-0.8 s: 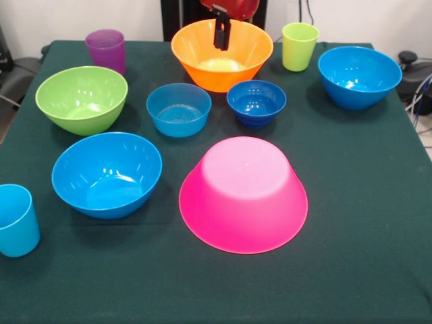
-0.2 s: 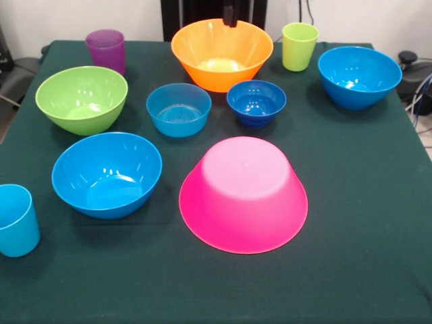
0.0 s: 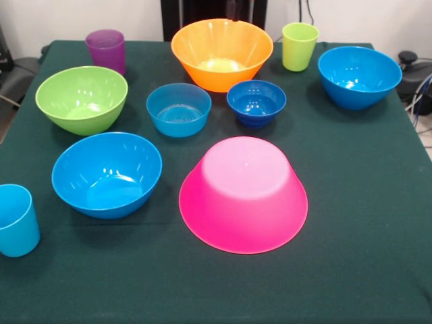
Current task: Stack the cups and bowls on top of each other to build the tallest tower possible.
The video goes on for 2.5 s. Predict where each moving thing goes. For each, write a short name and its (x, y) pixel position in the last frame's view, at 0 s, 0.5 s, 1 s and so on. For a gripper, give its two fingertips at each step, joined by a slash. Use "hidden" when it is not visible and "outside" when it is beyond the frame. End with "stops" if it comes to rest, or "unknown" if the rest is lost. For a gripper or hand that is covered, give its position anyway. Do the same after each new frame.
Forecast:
gripper: (233, 20)/(233, 20) (255, 13)/(255, 13) (288, 10)/(288, 10) (303, 11)/(303, 11) (288, 17)/(288, 17) (287, 23)/(287, 23)

